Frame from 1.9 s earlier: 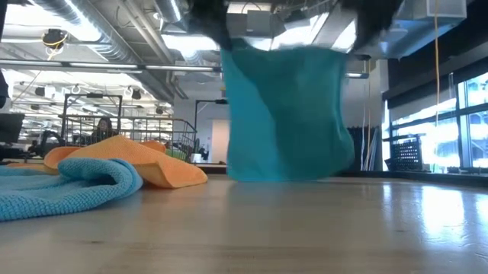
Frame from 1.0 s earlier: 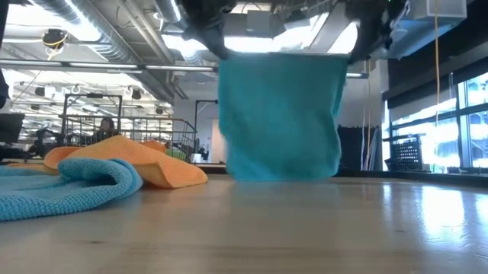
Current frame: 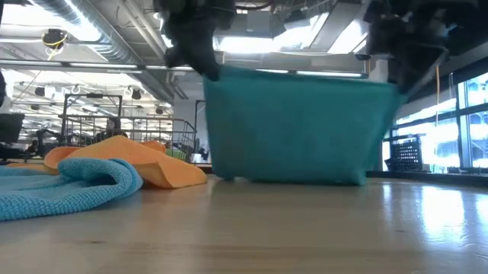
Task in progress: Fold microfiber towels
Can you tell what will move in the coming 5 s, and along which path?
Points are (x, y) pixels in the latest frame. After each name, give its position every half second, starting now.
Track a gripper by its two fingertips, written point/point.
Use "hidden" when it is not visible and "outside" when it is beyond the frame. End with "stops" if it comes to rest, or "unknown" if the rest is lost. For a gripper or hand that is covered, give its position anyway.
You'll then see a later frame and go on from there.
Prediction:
teal microfiber towel: (296, 126) (293, 142) (292, 150) (286, 155) (262, 163) (254, 166) (246, 169) (242, 174) (257, 182) (258, 184) (249, 187)
robot's left gripper: (213, 81)/(213, 81) (203, 104)/(203, 104) (191, 114)/(191, 114) (193, 97)/(193, 97) (120, 129)/(120, 129) (116, 135)/(116, 135) (68, 125)/(68, 125) (54, 129)/(54, 129) (139, 121)/(139, 121) (148, 108)/(148, 105) (144, 102)/(147, 70)
robot's right gripper: (404, 96)/(404, 96) (445, 124)/(445, 124) (418, 107)/(418, 108) (478, 126)/(466, 136) (427, 151)/(418, 155) (359, 147)/(358, 154) (416, 203)/(407, 207) (403, 197)/(398, 198) (317, 131)/(316, 133) (327, 191)/(325, 192) (330, 194)/(328, 194)

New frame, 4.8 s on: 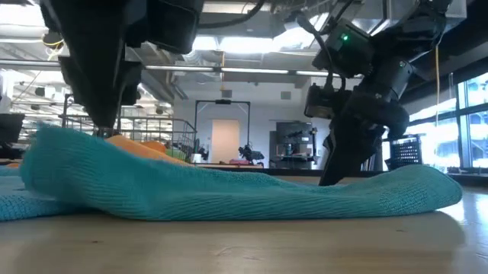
teal microfiber towel: (238, 187) (267, 186) (292, 185) (302, 185) (311, 185) (318, 185) stops
robot's left gripper: (108, 123)/(106, 93) (176, 86)/(181, 71) (238, 154)/(244, 148) (261, 158)/(268, 150) (259, 186)/(268, 180) (255, 188)/(264, 182) (254, 190)/(262, 183) (253, 190)/(262, 184) (257, 186)/(266, 179) (296, 141)/(306, 132) (325, 183)/(338, 177)
robot's right gripper: (325, 190)/(323, 191) (331, 195)/(330, 194) (331, 181)/(332, 180) (351, 151)/(350, 152) (390, 169)/(388, 171) (456, 174)/(451, 178) (404, 153)/(403, 154) (415, 188)/(415, 188) (411, 178)/(411, 179) (395, 191)/(395, 191) (406, 193)/(405, 194)

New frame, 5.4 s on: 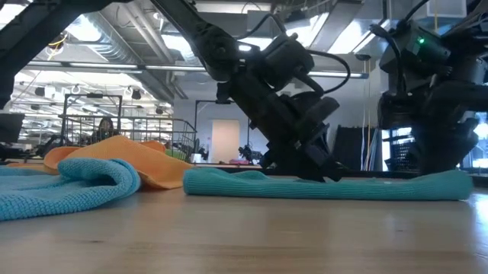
teal microfiber towel: (325, 186) (336, 188) stops
robot's left gripper: (317, 190)/(330, 185) (325, 184)/(338, 177) (321, 156)/(333, 147) (272, 111)/(277, 105) (244, 75)/(250, 60) (227, 62)/(237, 45) (225, 45)/(239, 24) (223, 42)/(237, 20) (216, 36)/(225, 10) (202, 59)/(206, 37) (203, 65)/(208, 44)
robot's right gripper: (437, 203)/(436, 204) (448, 197)/(448, 197) (395, 162)/(392, 165) (385, 127)/(383, 131) (388, 97)/(386, 103) (411, 88)/(408, 95) (441, 70)/(434, 79) (449, 66)/(443, 76) (461, 66)/(454, 79) (460, 99)/(450, 113) (471, 97)/(456, 113)

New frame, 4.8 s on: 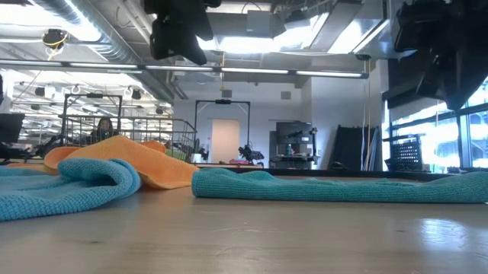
robot's left gripper: (202, 63)/(207, 42) (211, 63)/(217, 41) (207, 61)/(214, 37) (220, 75)/(231, 53) (224, 79)/(234, 56) (215, 123)/(219, 103) (201, 139)/(204, 121) (156, 163)/(156, 146) (158, 163)/(158, 146) (197, 152)/(199, 133) (212, 154)/(215, 139)
robot's right gripper: (466, 92)/(454, 108) outside/(484, 139) outside/(476, 147) (474, 124)/(457, 138) (464, 117)/(448, 133) (458, 152)/(447, 165) (486, 167)/(482, 180) outside outside outside outside

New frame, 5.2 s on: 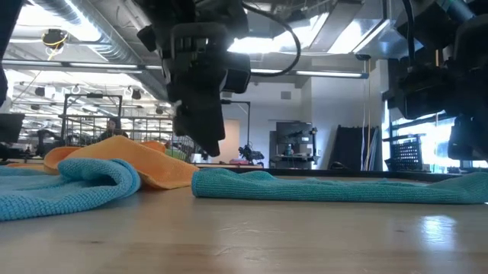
teal microfiber towel: (339, 189) (339, 189) (339, 189) (339, 189) (339, 189) (339, 189) (339, 189) (338, 189) (337, 189) (333, 186) (329, 184)
robot's left gripper: (215, 153)/(219, 138) (223, 145)/(226, 126) (220, 145)/(219, 126) (202, 171)/(198, 148) (188, 183)/(184, 159) (203, 184)/(203, 165) (206, 173)/(203, 147) (210, 182)/(207, 161) (217, 188)/(220, 170) (212, 183)/(212, 181) (220, 163)/(220, 163)
robot's right gripper: outside (484, 134)/(478, 156) outside/(486, 154) outside (483, 134)/(478, 155) (483, 134)/(479, 155) outside (486, 133)/(481, 155) (425, 141)/(423, 158) (414, 144)/(412, 158) (352, 98)/(346, 111)

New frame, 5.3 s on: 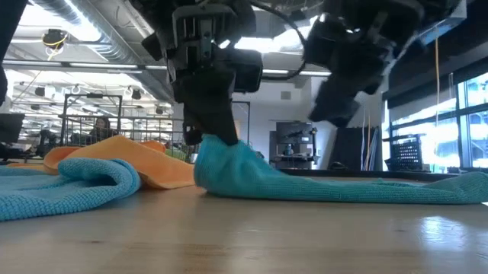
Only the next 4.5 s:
teal microfiber towel: (326, 182) (320, 178) (321, 172) (321, 170) (318, 170) (317, 170) (322, 170) (327, 169) (334, 170) (342, 172)
robot's left gripper: (230, 142)/(230, 142) (222, 129)/(222, 129) (225, 118)/(225, 118) (225, 112)/(225, 112) (224, 114)/(224, 114) (224, 115)/(224, 115) (226, 117)/(226, 117) (211, 123)/(211, 123) (209, 127)/(209, 127) (213, 130)/(213, 130)
robot's right gripper: (315, 105)/(309, 120) (281, 126)/(274, 149) (327, 175)/(318, 193) (391, 152)/(378, 170) (458, 177)/(447, 194) (378, 134)/(371, 147) (301, 145)/(295, 160) (400, 163)/(384, 188) (454, 141)/(435, 166) outside

